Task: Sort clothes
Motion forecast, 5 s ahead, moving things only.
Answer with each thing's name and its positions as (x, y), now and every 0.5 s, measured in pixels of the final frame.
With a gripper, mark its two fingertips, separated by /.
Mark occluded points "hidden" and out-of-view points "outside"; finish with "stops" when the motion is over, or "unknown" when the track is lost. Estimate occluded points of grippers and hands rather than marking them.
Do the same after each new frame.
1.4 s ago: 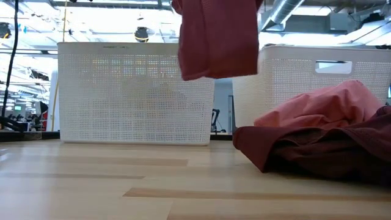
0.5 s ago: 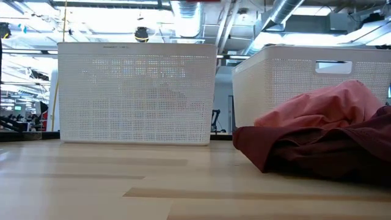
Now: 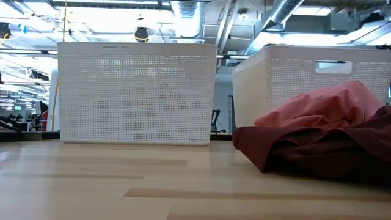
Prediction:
burgundy garment: hidden hidden hidden hidden (227, 1) (258, 16) (288, 42) (290, 64) hidden hidden hidden
left gripper: outside outside outside outside outside outside outside outside outside (106, 10)/(137, 23) (101, 17)/(133, 31)
right gripper: outside outside outside outside outside outside (293, 4)/(298, 4) (291, 33)/(296, 33) (282, 66)/(287, 66) (274, 78)/(285, 78) (278, 69)/(291, 69)

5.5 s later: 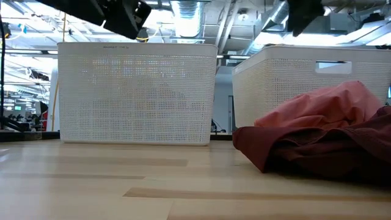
pink garment: (327, 114) (327, 114) (327, 114) (327, 114) (327, 114) (328, 114) (329, 115) (304, 89) (266, 65) (196, 49) (194, 50)
left gripper: (101, 23)/(134, 37) (103, 12)/(148, 27) (214, 62)/(223, 59) (277, 99)/(278, 95) (290, 106)/(300, 102) (292, 110)/(300, 106) (293, 116)/(296, 112) outside outside outside outside
right gripper: (289, 31)/(296, 36) (301, 10)/(304, 10) outside outside outside outside outside outside outside (261, 4)/(267, 12) (207, 6)/(213, 1)

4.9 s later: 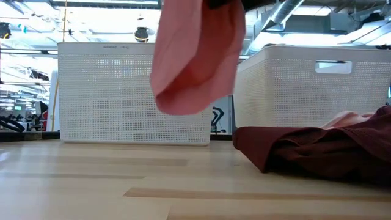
pink garment: (199, 52) (173, 40) (177, 42) (228, 21) (238, 23) (259, 30) (296, 60) hidden hidden hidden hidden
left gripper: outside outside outside outside (133, 17)/(144, 16) (134, 33)/(140, 31) (134, 38)/(140, 35) (126, 42)/(133, 33) (117, 31)/(128, 35) (124, 32)/(146, 41) (131, 34)/(164, 47)
right gripper: (209, 6)/(215, 1) (199, 5)/(203, 2) outside outside outside (276, 6)/(281, 7) (282, 29)/(287, 31) (272, 70)/(278, 71) (268, 75)/(281, 76) (270, 56)/(281, 59) (273, 37)/(282, 41)

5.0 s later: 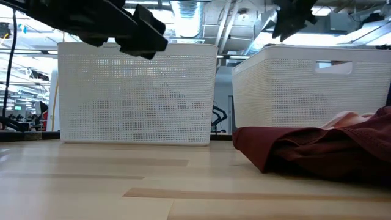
dark maroon garment: (324, 150) (324, 150) (324, 150) (334, 153) (324, 142) (294, 78) (223, 67) (191, 63) (171, 54) (161, 44) (169, 33)
teal socks: hidden hidden hidden hidden (313, 156) (290, 150) (270, 152) (267, 153) stops
left gripper: (131, 34)/(164, 47) (206, 82)/(211, 76) (258, 125)/(271, 114) (310, 175)/(307, 144) (276, 148)/(280, 138) (214, 26)/(220, 20) outside outside outside outside outside
right gripper: (273, 37)/(282, 41) (268, 10)/(272, 9) outside outside outside outside outside outside outside outside outside

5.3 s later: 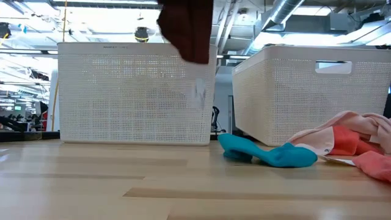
dark maroon garment: (188, 26) (218, 12) (255, 25) (292, 39) (312, 55) hidden hidden hidden hidden hidden hidden
teal socks: (266, 152) (266, 152) (266, 152) (266, 152) (266, 152) (266, 152) (266, 152) (266, 152) (266, 152) (268, 153) (285, 153)
left gripper: outside outside outside (162, 28)/(188, 32) (168, 40)/(193, 43) (170, 43)/(195, 45) (186, 63)/(209, 62) (209, 100)/(228, 95) (228, 105)/(242, 99) (227, 145)/(243, 135) (248, 158)/(257, 145)
right gripper: outside outside outside (297, 13)/(302, 16) (305, 29)/(312, 31) (321, 67)/(327, 67) (325, 87)/(336, 87) (320, 87)/(337, 88) (310, 67)/(334, 70) (304, 20)/(323, 26) (274, 14)/(309, 23)

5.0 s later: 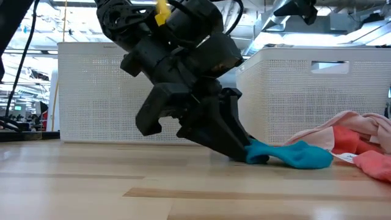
teal socks: (285, 153) (271, 150) (251, 97) (230, 43) (229, 31) (236, 23) (231, 22) (224, 22) (227, 18) (251, 15) (271, 13)
left gripper: (248, 158)/(257, 145) (241, 149)/(247, 137) (231, 91)/(236, 82) (221, 33)/(224, 27) (221, 20)/(225, 15) (228, 6)/(232, 2) outside (209, 15)/(213, 10) (184, 6)/(190, 5) (163, 27)/(174, 27) (145, 43)/(162, 44)
right gripper: (274, 14)/(309, 23) (282, 1)/(293, 13) (267, 15)/(288, 23) (252, 28)/(283, 34) (241, 15)/(256, 25) (246, 13)/(267, 21) (229, 16)/(227, 32) (223, 23)/(219, 32) (227, 19)/(224, 25) (250, 16)/(248, 21) (269, 13)/(268, 17)

